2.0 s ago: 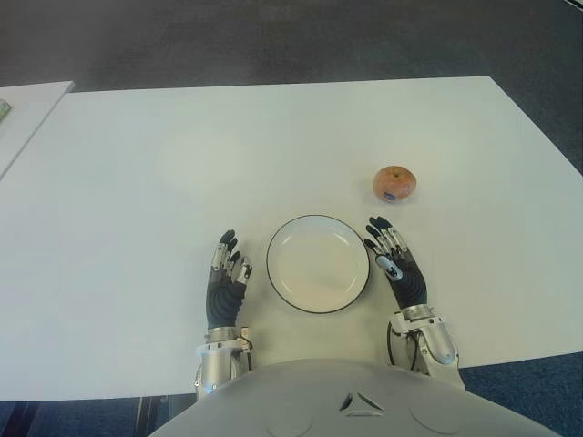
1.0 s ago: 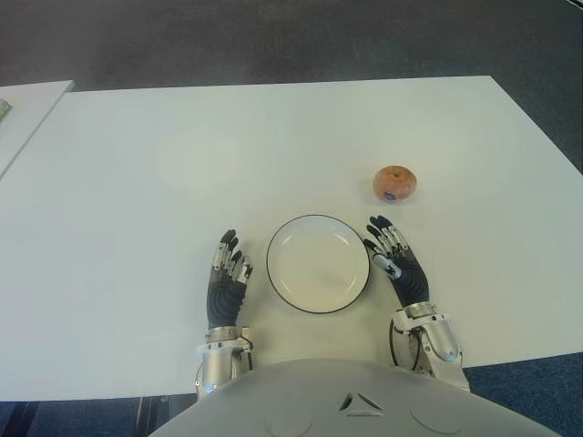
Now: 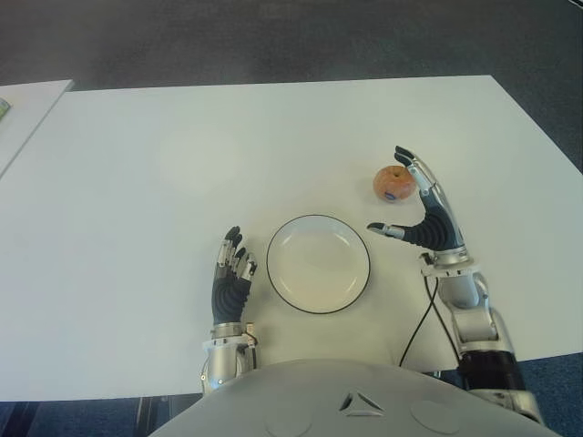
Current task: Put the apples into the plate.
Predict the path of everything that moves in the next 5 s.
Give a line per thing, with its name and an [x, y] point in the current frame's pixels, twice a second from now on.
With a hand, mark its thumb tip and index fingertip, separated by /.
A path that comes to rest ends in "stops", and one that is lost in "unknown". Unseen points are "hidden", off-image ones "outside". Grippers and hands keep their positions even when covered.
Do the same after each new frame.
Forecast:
right robot hand: [368, 227]/[397, 147] [364, 209]/[386, 139] [360, 190]/[376, 132] [356, 177]/[367, 128] [353, 183]/[364, 138] [352, 188]/[364, 145] [357, 190]/[369, 147] [365, 192]/[379, 150] [367, 193]/[380, 150] [368, 194]/[381, 151] [370, 196]/[382, 156]

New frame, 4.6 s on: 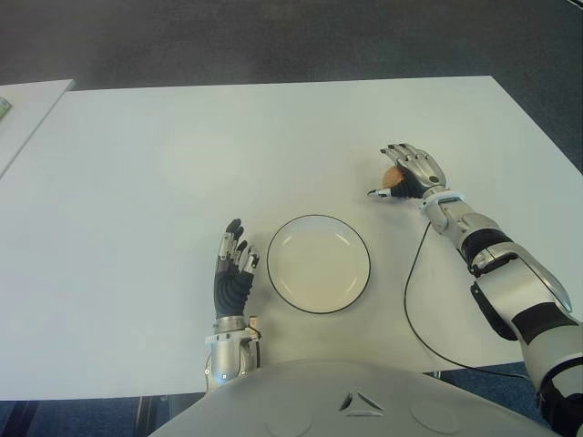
red-yellow apple: [404, 182] [404, 182] [405, 181] [406, 181] [408, 180] [411, 179] [412, 179] [413, 176] [411, 169] [394, 171] [375, 180]
right robot hand: [368, 194]/[381, 151] [371, 197]/[382, 157] [374, 200]/[384, 163] [377, 202]/[386, 169] [378, 202]/[389, 170] [380, 199]/[392, 169] [380, 199]/[393, 169] [382, 197]/[394, 167] [381, 191]/[392, 159] [368, 197]/[373, 160] [353, 211]/[352, 168]

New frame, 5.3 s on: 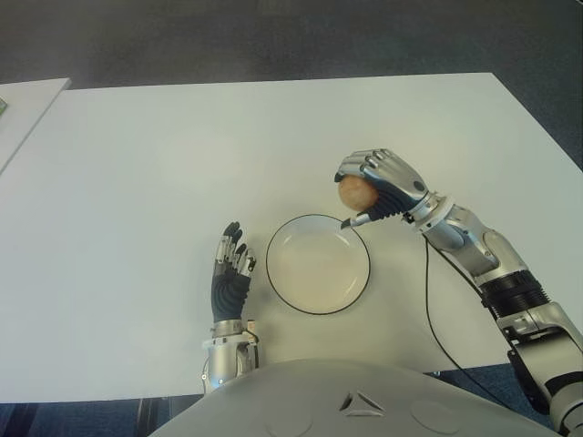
red-yellow apple: [362, 191] [341, 217] [329, 237] [329, 250] [330, 263] stops
right robot hand: [342, 227]/[336, 179] [328, 257]/[313, 208] [322, 281]/[300, 232] [326, 295]/[301, 247] [330, 308]/[301, 263] [332, 316]/[302, 272] [332, 315]/[302, 270] [331, 314]/[302, 269] [332, 314]/[303, 269] [332, 312]/[303, 266] [329, 301]/[300, 250]

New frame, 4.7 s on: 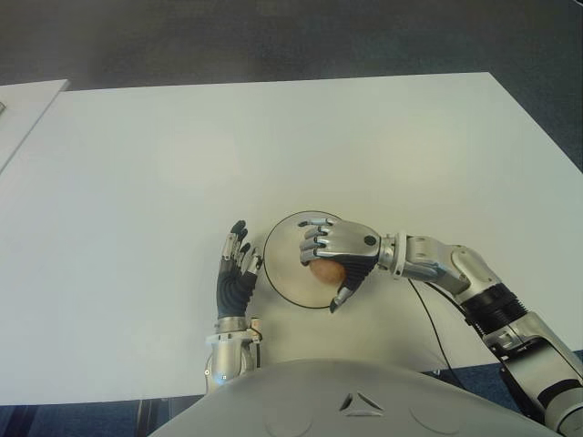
left robot hand: [261, 260]/[243, 221] [260, 260]/[242, 221] [259, 259]/[241, 221] [258, 259]/[239, 221] [257, 261]/[239, 224] [252, 263]/[234, 225] [233, 259]/[216, 223] [228, 250]/[214, 220] [223, 241]/[211, 218] [231, 250]/[220, 219] [231, 250]/[223, 227]
right robot hand: [332, 311]/[303, 264] [327, 293]/[298, 241] [323, 276]/[292, 217] [326, 251]/[293, 193] [362, 206]/[324, 169] [399, 198]/[373, 171] [410, 202]/[393, 179] [398, 206]/[388, 177] [387, 209]/[383, 176] [377, 206]/[379, 172] [378, 203]/[381, 171]

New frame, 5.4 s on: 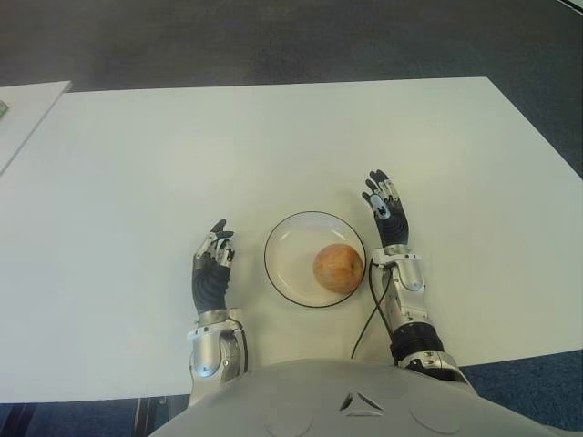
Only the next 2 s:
left robot hand: [231, 252]/[229, 234] [236, 253]/[219, 224] [231, 257]/[210, 226] [235, 260]/[216, 226] [241, 262]/[223, 226]
right robot hand: [376, 201]/[379, 170] [367, 205]/[374, 176] [364, 210]/[372, 181] [370, 224]/[380, 191] [379, 240]/[390, 202]

